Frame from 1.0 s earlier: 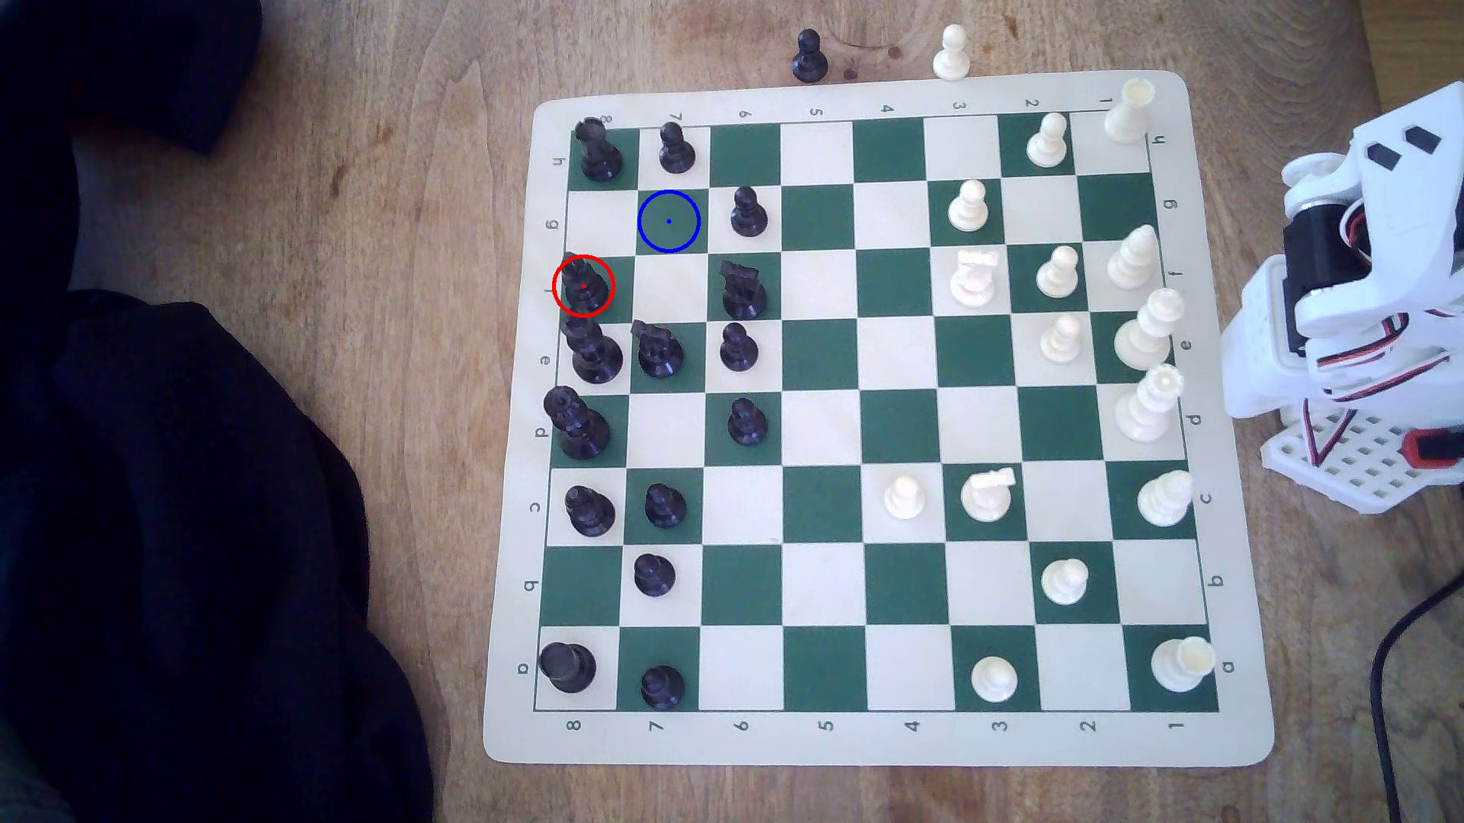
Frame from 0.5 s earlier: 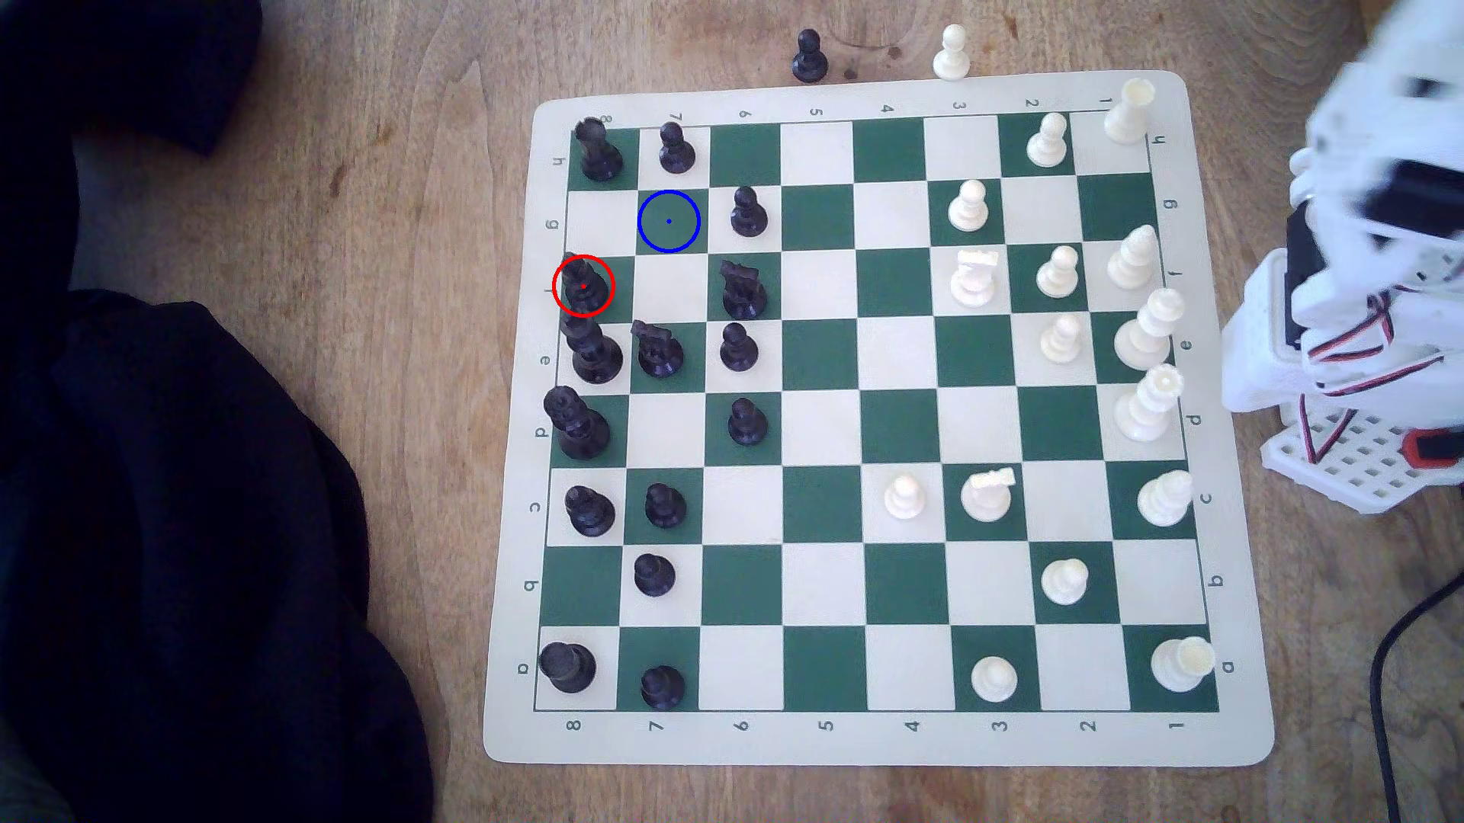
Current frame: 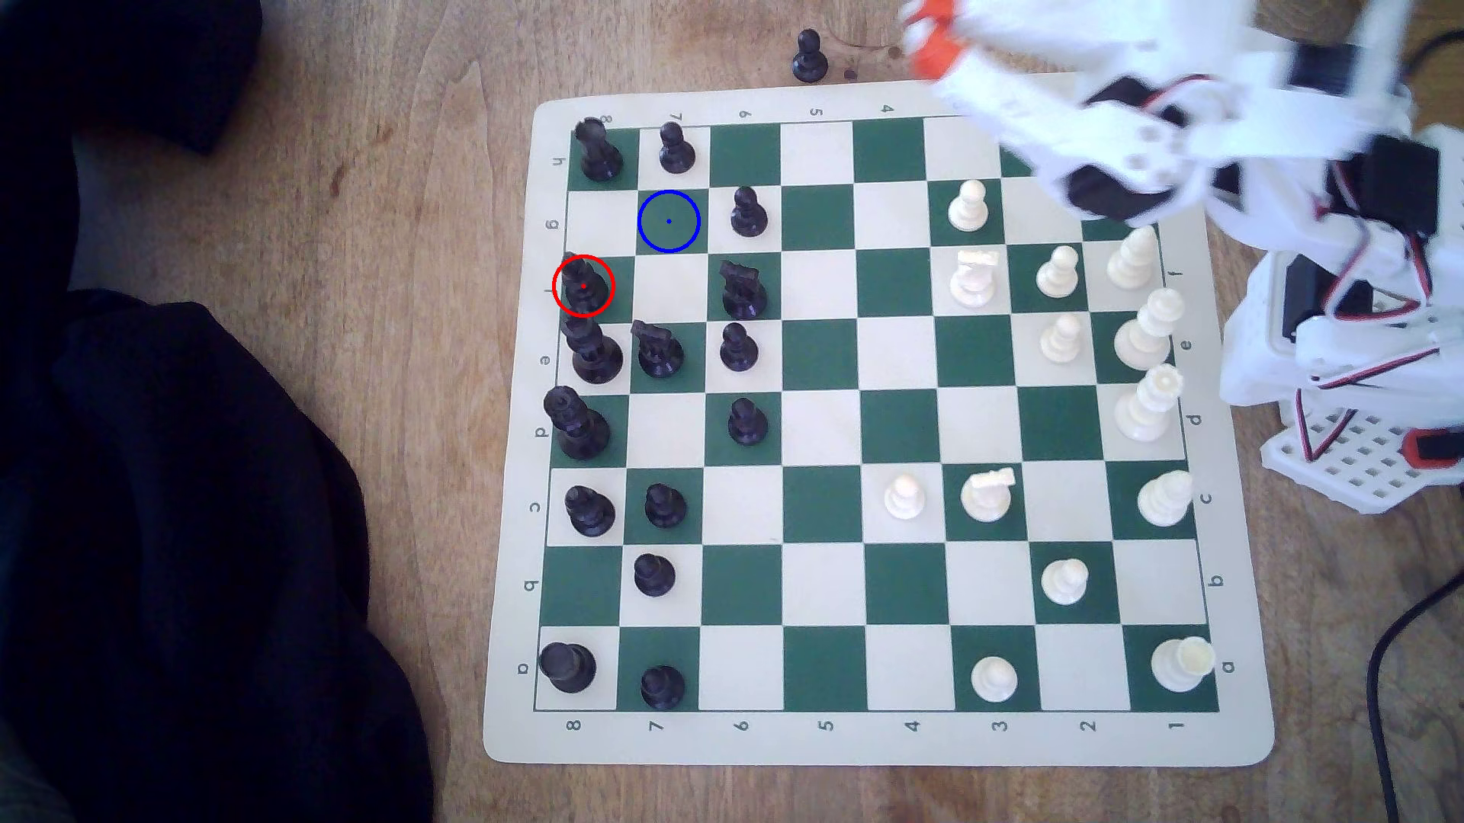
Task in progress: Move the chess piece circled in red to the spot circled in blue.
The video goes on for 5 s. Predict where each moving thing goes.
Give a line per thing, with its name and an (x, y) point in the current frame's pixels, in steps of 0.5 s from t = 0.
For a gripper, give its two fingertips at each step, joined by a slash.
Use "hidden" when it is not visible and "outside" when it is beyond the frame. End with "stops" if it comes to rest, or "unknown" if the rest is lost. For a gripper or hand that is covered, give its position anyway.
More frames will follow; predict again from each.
black chess bishop: (583, 286) (583, 286) (583, 286) (583, 286) (583, 286) (583, 286) (583, 286) (583, 286) (562, 249) (596, 221) (665, 211)
gripper: (869, 73)/(869, 72) (725, 150)/(726, 146) (580, 196)/(584, 184) (540, 227)/(549, 204) (553, 257)/(564, 230) (553, 270)/(564, 240) (562, 281)/(573, 253) (560, 296)/(568, 276) (556, 276)/(561, 263) (577, 224)/(583, 211) (629, 188)/(635, 176)

